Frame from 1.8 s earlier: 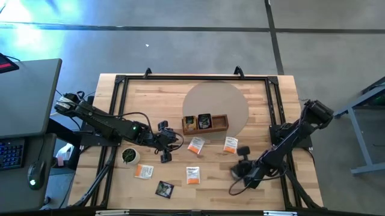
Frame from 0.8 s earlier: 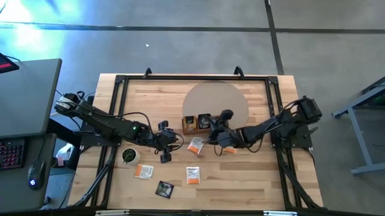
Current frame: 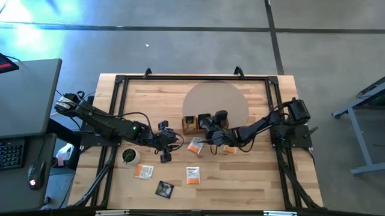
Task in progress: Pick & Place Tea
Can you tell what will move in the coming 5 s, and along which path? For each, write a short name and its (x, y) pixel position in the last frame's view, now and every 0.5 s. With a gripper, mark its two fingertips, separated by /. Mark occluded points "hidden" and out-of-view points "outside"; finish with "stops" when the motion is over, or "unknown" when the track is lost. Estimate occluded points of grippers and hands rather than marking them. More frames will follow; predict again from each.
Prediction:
dark tea packet: (164, 190) (164, 190) (164, 190) (164, 190) (164, 190) (164, 190) (163, 190) (169, 179) (175, 167) (178, 160) (179, 161)
robot's left gripper: (179, 140)/(179, 146) (176, 154)/(175, 160) (168, 176)/(168, 182) (164, 179)/(165, 184) (159, 182)/(162, 187) (158, 183)/(160, 187) (159, 178)/(159, 179) (166, 167)/(166, 167) (177, 150)/(177, 151) (175, 148)/(175, 148) (173, 156)/(173, 156)
robot's right gripper: (205, 121)/(206, 118) (195, 131)/(197, 127) (194, 130)/(195, 127) (190, 128)/(191, 125) (188, 126)/(189, 123) (188, 126)/(189, 122) (188, 134)/(188, 130) (193, 170)/(191, 166) (185, 175)/(184, 174) (185, 171)/(185, 171) (185, 169)/(185, 169)

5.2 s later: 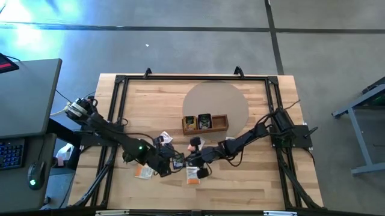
dark tea packet: (179, 161) (179, 161) (179, 160) (179, 159) (180, 157) hidden hidden hidden hidden hidden (204, 121)
robot's left gripper: (173, 156)/(173, 156) (174, 152)/(174, 154) (175, 152)/(176, 157) (174, 153)/(175, 157) (174, 154)/(174, 154) (191, 139)/(191, 139) (201, 115)/(201, 115) (202, 116)/(202, 116) (202, 117)/(202, 119) (198, 124)/(199, 128) (181, 118)/(183, 122)
robot's right gripper: (183, 162)/(183, 162) (185, 163)/(185, 163) (185, 163)/(185, 163) (185, 166)/(185, 166) (186, 164)/(186, 164) (213, 148)/(213, 148) (222, 143)/(222, 143) (223, 144)/(223, 144) (223, 144)/(223, 144) (224, 147)/(224, 147) (223, 147)/(223, 147)

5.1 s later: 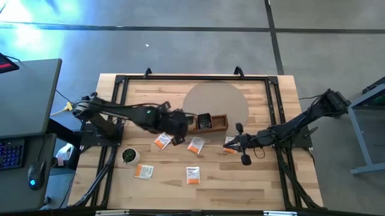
white and orange tea packet: (230, 145) (230, 145) hidden hidden hidden (221, 137) (217, 123) stops
robot's left gripper: (179, 119)/(181, 123) (160, 121)/(163, 125) (159, 120)/(161, 124) (157, 121)/(159, 125) (156, 122)/(159, 126) (156, 122)/(159, 126) (157, 122)/(159, 125) (156, 122)/(159, 125) (156, 124)/(158, 128) (151, 137)/(153, 141) (152, 136)/(154, 140)
robot's right gripper: (223, 148)/(223, 147) (211, 158)/(211, 153) (225, 149)/(225, 144) (233, 140)/(234, 135) (231, 139)/(231, 139) (220, 139)/(220, 138) (217, 118)/(217, 118) (217, 118)/(217, 117) (216, 126)/(217, 121) (198, 163)/(197, 158) (193, 173)/(192, 168)

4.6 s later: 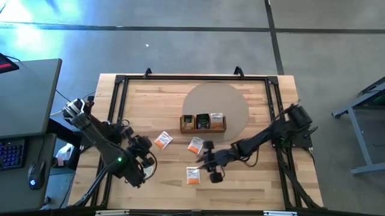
white and orange tea packet: (193, 175) (192, 173) (195, 160) (206, 131) (212, 120) (214, 120) stops
robot's left gripper: (148, 137)/(151, 141) (154, 138)/(156, 142) (155, 142)/(157, 145) stops
robot's right gripper: (197, 169)/(196, 163) (193, 171)/(192, 166) (195, 165)/(195, 164) (211, 121)/(211, 121) (214, 116)/(214, 116) (218, 114)/(218, 114) (217, 117)/(217, 116) (213, 123)/(213, 118) (199, 140)/(200, 136) (198, 143)/(199, 140) (198, 144)/(199, 143)

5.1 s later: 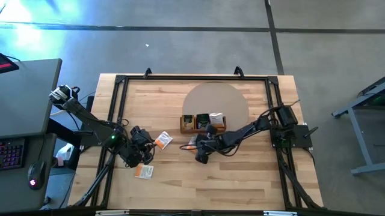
white and orange tea packet: (195, 145) (196, 151) (196, 154) (197, 152) (199, 150) (209, 126) (213, 120) (214, 121) (216, 121) (217, 119) (218, 118)
robot's right gripper: (198, 145)/(199, 144) (198, 151)/(198, 150) (197, 155)/(197, 151) (199, 151)/(200, 146) (202, 149)/(202, 149) (212, 120)/(212, 119) (219, 120)/(219, 120) (219, 119)/(220, 116) (214, 128)/(215, 125) stops

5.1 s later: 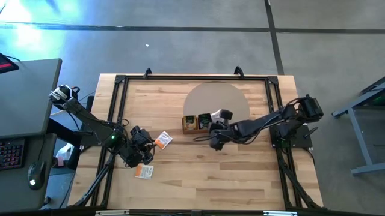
white and orange tea packet: (163, 140) (163, 140) (163, 140) (163, 140) (162, 141) (163, 140) (164, 141) (170, 146) (175, 150) (177, 154) (176, 155)
robot's left gripper: (155, 142)/(157, 145) (155, 145)/(157, 149) (156, 143)/(157, 146) (157, 139)/(159, 142) (157, 139)/(158, 143) (156, 143)/(157, 147) (156, 136)/(159, 139) (173, 150)/(175, 153) (174, 149)/(176, 152) (167, 153)/(169, 156) (170, 154)/(172, 157)
robot's right gripper: (212, 126)/(212, 126) (187, 141)/(187, 140) (172, 145)/(173, 142) (166, 139)/(168, 135) (165, 136)/(167, 132) (166, 147)/(166, 143) (188, 151)/(187, 147) (204, 148)/(205, 144) (192, 154)/(193, 150) (184, 151)/(186, 148) (184, 151)/(186, 147)

